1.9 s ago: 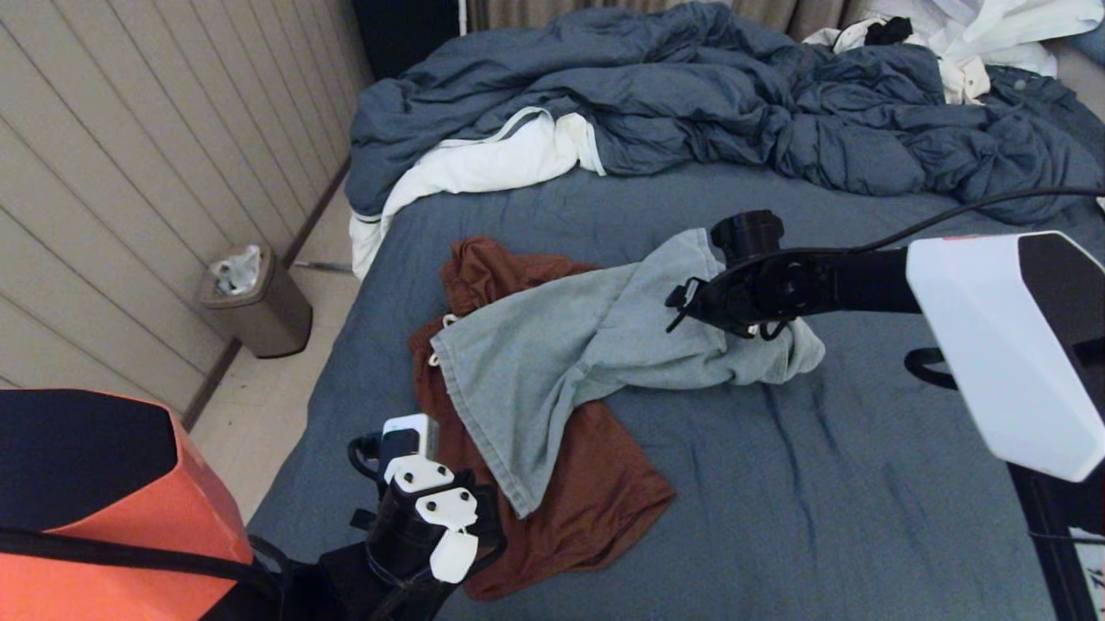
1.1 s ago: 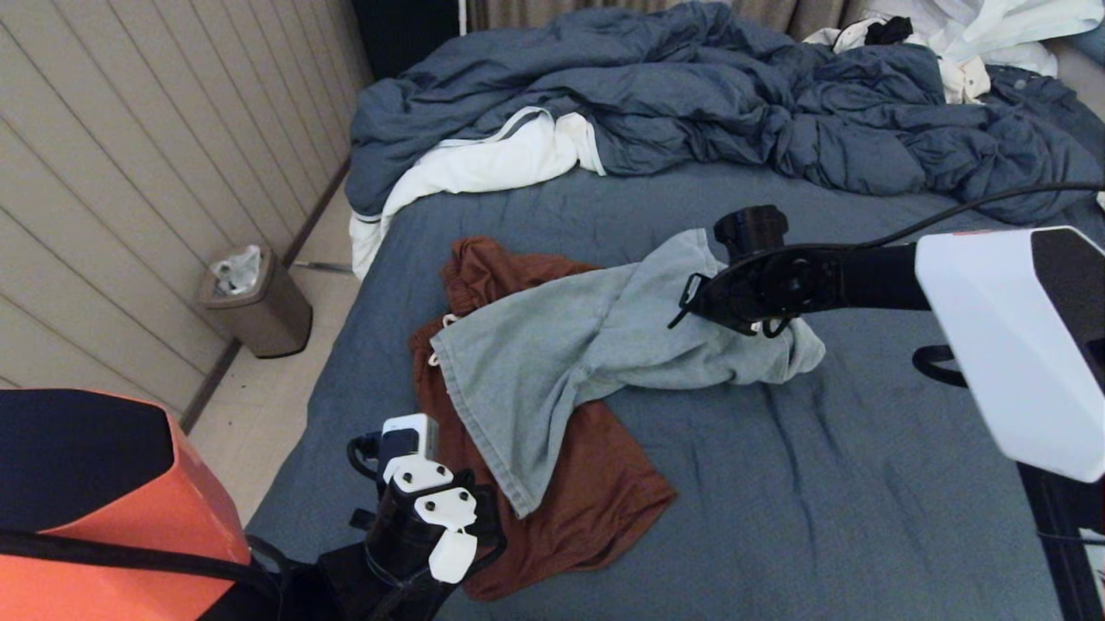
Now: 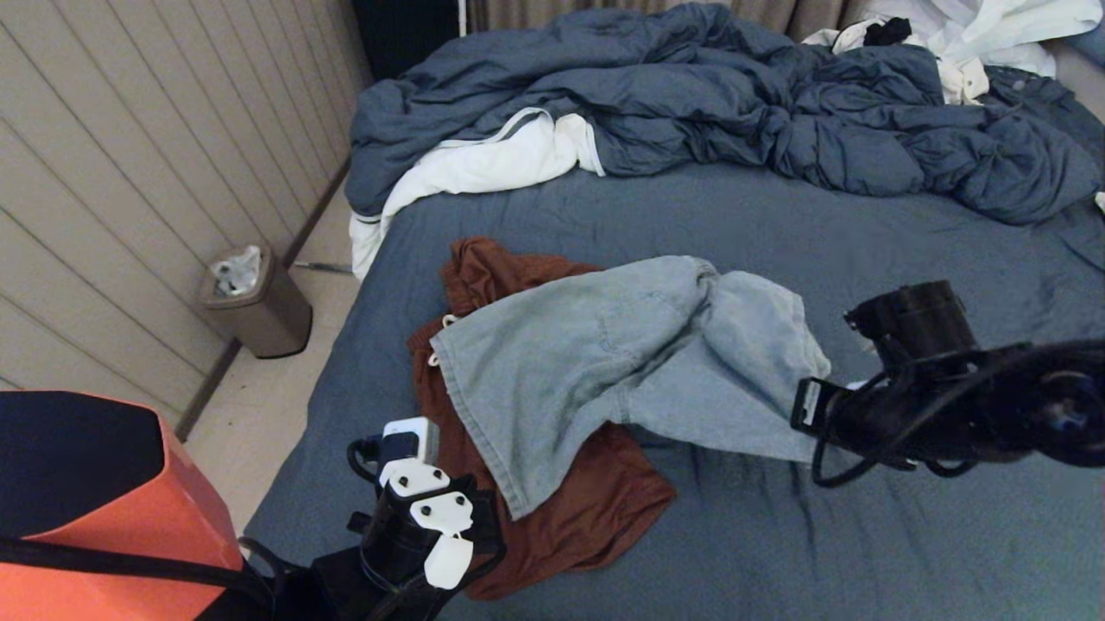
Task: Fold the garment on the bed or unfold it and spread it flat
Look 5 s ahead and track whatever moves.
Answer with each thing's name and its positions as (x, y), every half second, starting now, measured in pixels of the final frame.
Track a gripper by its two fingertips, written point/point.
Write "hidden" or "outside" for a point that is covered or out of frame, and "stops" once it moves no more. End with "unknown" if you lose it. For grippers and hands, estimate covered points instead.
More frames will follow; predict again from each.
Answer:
light blue denim shorts: (622, 364) (642, 394) (660, 417) (667, 426) (669, 428) (671, 431) stops
robot's left gripper: (476, 480)/(477, 479) (481, 484)/(483, 483) (485, 488)/(487, 488) (486, 489)/(488, 489) (486, 488)/(488, 488) (486, 487)/(488, 487) (486, 488)/(487, 488) (486, 488)/(488, 488) (483, 478)/(485, 478) (439, 435)/(441, 435) (232, 397)/(234, 397)
robot's right gripper: (805, 422)/(810, 424) (838, 535)/(844, 537) (875, 619)/(882, 619) outside outside outside outside outside (763, 603)/(846, 600) (911, 524)/(919, 525) (1089, 553)/(1093, 554)

